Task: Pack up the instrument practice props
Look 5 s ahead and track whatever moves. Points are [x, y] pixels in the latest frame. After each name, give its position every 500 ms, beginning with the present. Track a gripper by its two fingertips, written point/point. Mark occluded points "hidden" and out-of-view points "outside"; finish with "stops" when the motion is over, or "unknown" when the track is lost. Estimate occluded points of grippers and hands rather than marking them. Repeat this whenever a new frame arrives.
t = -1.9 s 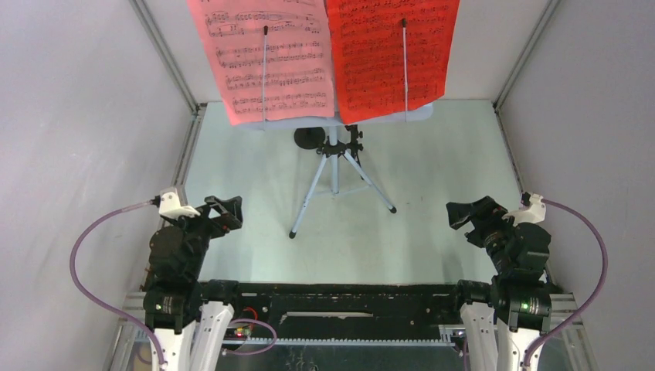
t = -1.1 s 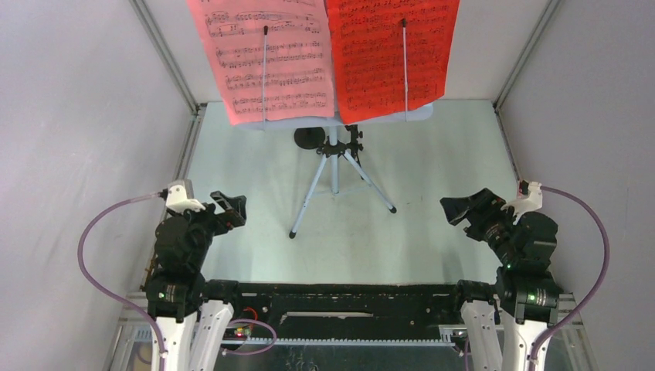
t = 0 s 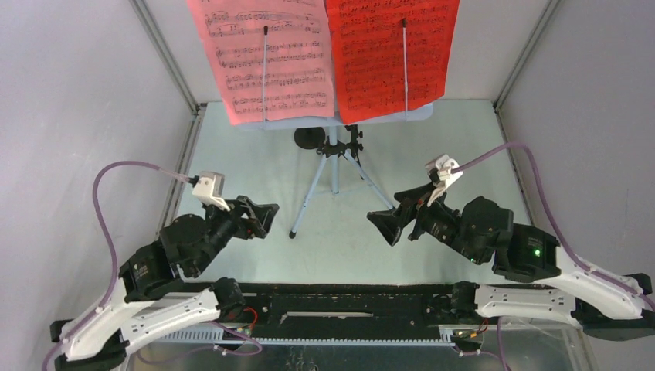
robot's left gripper: [252, 200]/[277, 204] [232, 160]/[254, 169] [234, 110]/[261, 123] [250, 94]/[275, 106] [254, 89]/[272, 99] [254, 80]/[271, 86] [264, 76]/[275, 80] [259, 73]/[272, 77] [261, 76]/[274, 81] [272, 79]/[272, 80] [272, 81]/[272, 81]
robot's right gripper: [367, 214]/[392, 195] [349, 192]/[374, 165] [343, 143]/[373, 121] [345, 136]/[370, 112] [346, 136]/[370, 113] [352, 140]/[375, 117] [359, 142]/[380, 119] [361, 143]/[382, 121] [360, 143]/[381, 121] [354, 138]/[376, 113] [338, 116]/[363, 70]

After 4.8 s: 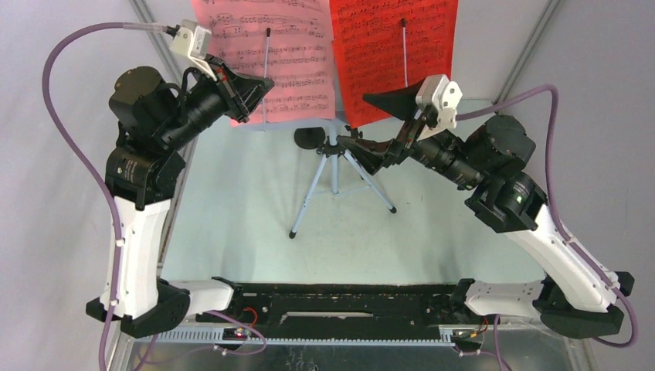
pink sheet of music: [270, 57] [269, 59] [269, 64] [270, 67] [268, 69] [257, 75] [266, 56] [295, 58] [321, 72] [394, 106] [373, 162]
robot's left gripper: [272, 81]/[272, 81] [271, 82]/[271, 82] [270, 84]/[270, 84] [270, 84]/[270, 84] [270, 84]/[270, 84] [265, 91]/[265, 91] [260, 94]/[260, 94] [261, 93]/[261, 93] [261, 91]/[261, 91] [260, 89]/[261, 90] [254, 90]/[269, 96]
robot's right gripper: [339, 133]/[363, 93] [325, 84]/[352, 30] [298, 63]/[321, 19] [303, 48]/[322, 17] [294, 41]/[296, 37] [286, 35]/[286, 35] [320, 28]/[320, 28] [362, 35]/[362, 35] [392, 51]/[392, 51] [433, 51]/[433, 51] [390, 119]/[390, 119]

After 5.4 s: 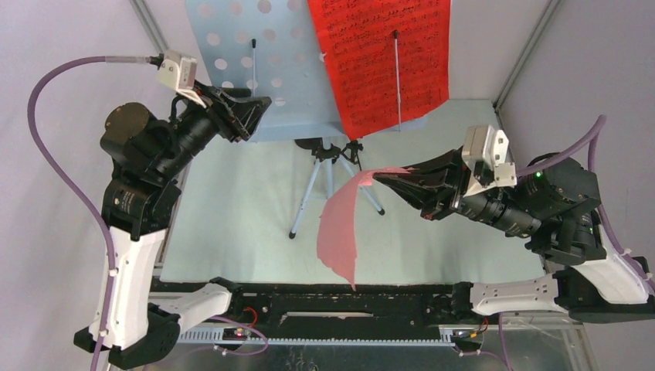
pink sheet of music: [347, 213] [358, 227] [394, 219] [425, 206] [447, 201] [454, 201] [458, 201] stops
robot's left gripper: [250, 90]/[268, 97] [238, 95]/[263, 105] [233, 100]/[259, 111] [231, 102]/[257, 114] [232, 105]/[259, 117] [232, 107]/[259, 119] [220, 113]/[248, 123] [302, 118]/[331, 139] [315, 103]/[343, 119] [315, 86]/[341, 97] [319, 79]/[344, 88]
robot's right gripper: [375, 172]/[375, 172] [368, 213]/[368, 213] [423, 204]/[423, 204] [463, 190]/[463, 190] [484, 190]/[484, 190] [483, 186]/[498, 204] [499, 166]/[516, 186] [479, 133]/[500, 139] [461, 134]/[480, 121] [432, 119]/[446, 107] [400, 94]/[418, 89]

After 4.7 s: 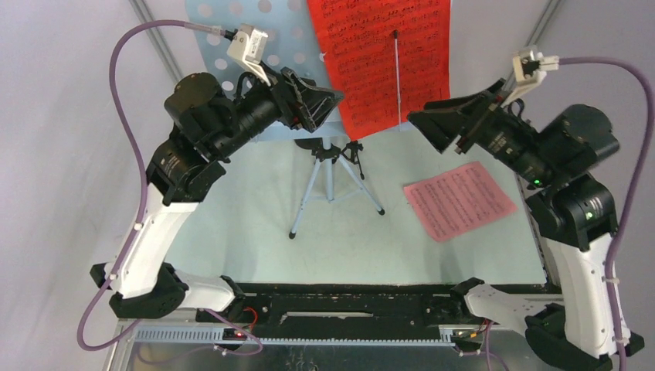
red sheet of music: [384, 60] [384, 60] [384, 60] [386, 58] [389, 57] [386, 57] [382, 60] [381, 64] [326, 60] [274, 83] [290, 120]
robot's left gripper: [315, 82]/[341, 92] [325, 78]/[349, 88] [335, 79]/[358, 88] [343, 73]/[359, 82] [359, 77]/[362, 79] [359, 77]/[359, 77] [351, 73]/[351, 73] [347, 75]/[347, 75] [293, 77]/[293, 77] [253, 115]/[253, 115] [265, 150]/[265, 150]
robot's right gripper: [409, 111]/[425, 102] [404, 87]/[423, 83] [399, 91]/[417, 86] [393, 95]/[411, 90] [392, 95]/[410, 90] [392, 87]/[407, 83] [385, 82]/[391, 80] [394, 84]/[394, 84] [395, 83]/[395, 83] [397, 82]/[405, 78] [391, 154]/[405, 124]

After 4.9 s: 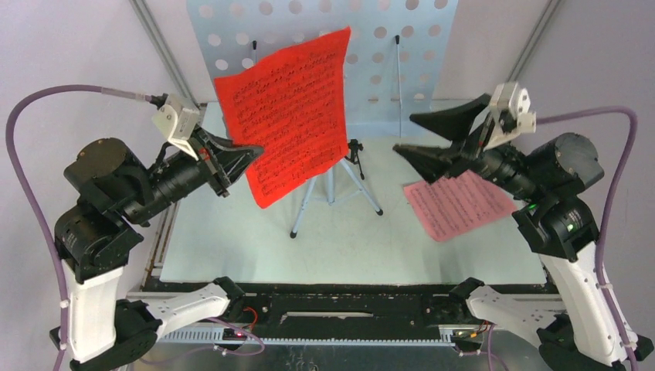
red sheet of music: [290, 117] [290, 146] [296, 179] [309, 204] [375, 209] [435, 195] [455, 172] [456, 174] [458, 188] [458, 191] [456, 194]
robot's left gripper: [265, 146]/[265, 146] [268, 175]/[268, 175] [263, 189]/[263, 189] [268, 190]/[268, 190] [256, 174]/[269, 206] [256, 172]/[272, 205] [254, 175]/[270, 208] [255, 179]/[272, 211] stops
robot's right gripper: [394, 142]/[409, 114] [357, 177]/[366, 142] [337, 184]/[341, 147] [334, 180]/[334, 174] [369, 172]/[369, 172] [448, 192]/[448, 192] [459, 184]/[459, 184] [460, 173]/[460, 173] [460, 195]/[460, 195] [463, 190]/[463, 190] [464, 190]/[470, 207]

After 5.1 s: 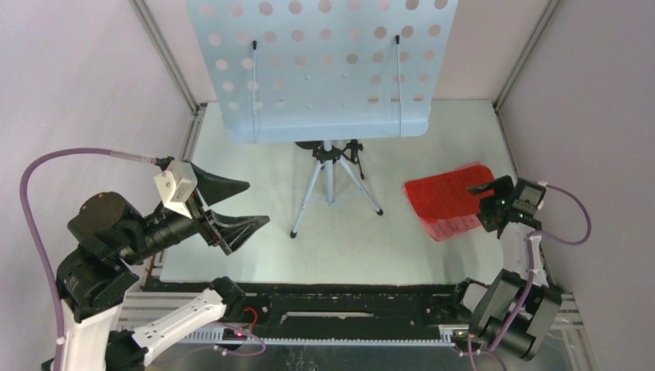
robot's left gripper: [252, 183]/[270, 214] [256, 192]/[276, 219] [275, 195]/[298, 210] [276, 190]/[297, 192] [269, 192]/[289, 192] [267, 196]/[288, 196] [267, 197]/[288, 197] [267, 198]/[288, 198] [266, 198]/[288, 198] [266, 198]/[288, 198] [272, 185]/[291, 183]
robot's right gripper: [470, 189]/[478, 213] [479, 188]/[490, 215] [384, 182]/[406, 184] [342, 196]/[363, 177] [327, 166]/[349, 149] [319, 149]/[339, 138] [319, 135]/[335, 129] [317, 134]/[334, 128] [319, 135]/[329, 130] stops

